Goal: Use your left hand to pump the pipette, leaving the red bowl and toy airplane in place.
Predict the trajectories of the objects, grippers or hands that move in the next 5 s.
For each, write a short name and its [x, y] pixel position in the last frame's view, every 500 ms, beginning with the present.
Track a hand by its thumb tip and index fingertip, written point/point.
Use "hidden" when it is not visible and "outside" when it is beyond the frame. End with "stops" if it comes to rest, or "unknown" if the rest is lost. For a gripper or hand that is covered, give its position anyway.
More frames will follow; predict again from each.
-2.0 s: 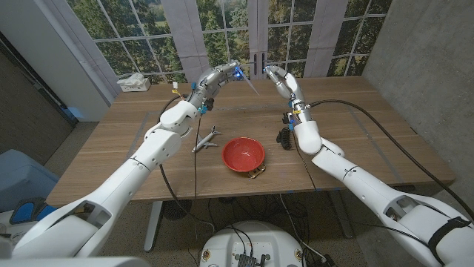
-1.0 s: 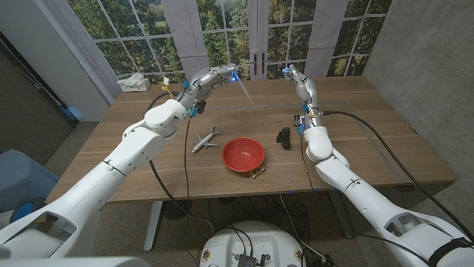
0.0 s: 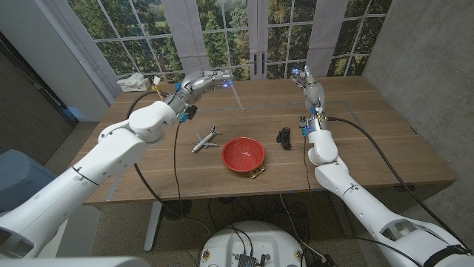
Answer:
clear plastic pipette: [236, 95] [235, 98] [234, 100] [232, 102] [232, 104] [233, 107] stops
left robot hand: [228, 78]/[232, 75] [229, 81]/[232, 77] [230, 84]/[232, 80] [230, 87]/[231, 83] [231, 90]/[233, 86] [233, 93]/[235, 88] stops
right robot hand: [306, 67]/[293, 70] [314, 68]/[299, 71] [322, 68]/[305, 71] [328, 68]/[310, 70] [333, 68]/[313, 70] stops

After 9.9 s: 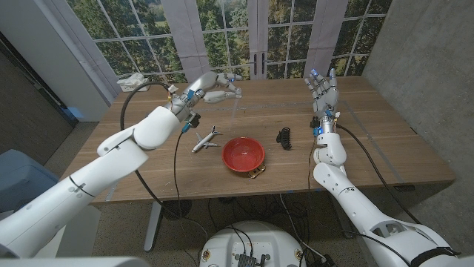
clear plastic pipette: [235, 108] [235, 108] [236, 108] [236, 109] [233, 107] [230, 106] [227, 103] [225, 101] [223, 99] [219, 98] [211, 99]
left robot hand: [238, 95]/[239, 91] [238, 95]/[239, 90] [238, 95]/[239, 90] [238, 94]/[238, 90] [233, 92]/[233, 87] [228, 89]/[228, 85] [223, 87]/[221, 83] [219, 86]/[216, 81] [216, 84]/[212, 80] [210, 84]/[206, 82] [203, 85]/[198, 83]
right robot hand: [333, 69]/[313, 70] [333, 70]/[313, 71] [333, 70]/[313, 71] [333, 70]/[313, 71] [331, 68]/[311, 70] [329, 66]/[309, 69] [324, 63]/[306, 68] [319, 61]/[303, 69] [315, 62]/[300, 70] [312, 64]/[298, 72] [309, 64]/[296, 72]

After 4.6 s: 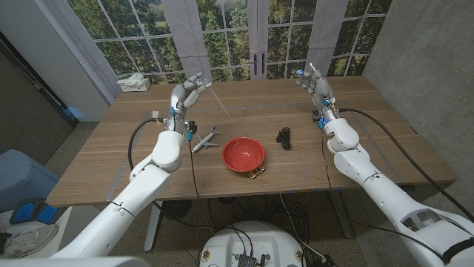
clear plastic pipette: [218, 98] [209, 99] [200, 100] [192, 102] [186, 106] [182, 112] [180, 117] [179, 122] [179, 126] [186, 131] [186, 131]
left robot hand: [209, 85]/[204, 82] [201, 86]/[197, 83] [193, 87]/[189, 85] [187, 89]/[183, 86] [182, 92]/[179, 89] [181, 96]/[178, 93] [181, 100]/[177, 97] [180, 106]/[175, 102] [183, 108]/[170, 102] [185, 108]/[167, 96] [185, 102]/[167, 91]

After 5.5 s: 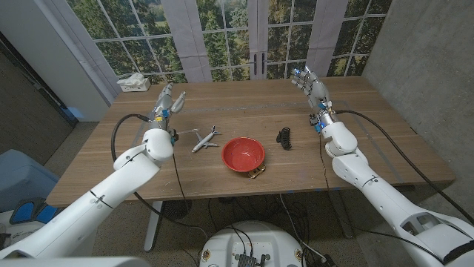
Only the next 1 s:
left robot hand: [184, 93]/[171, 84] [186, 84]/[177, 77] [191, 74]/[185, 67]

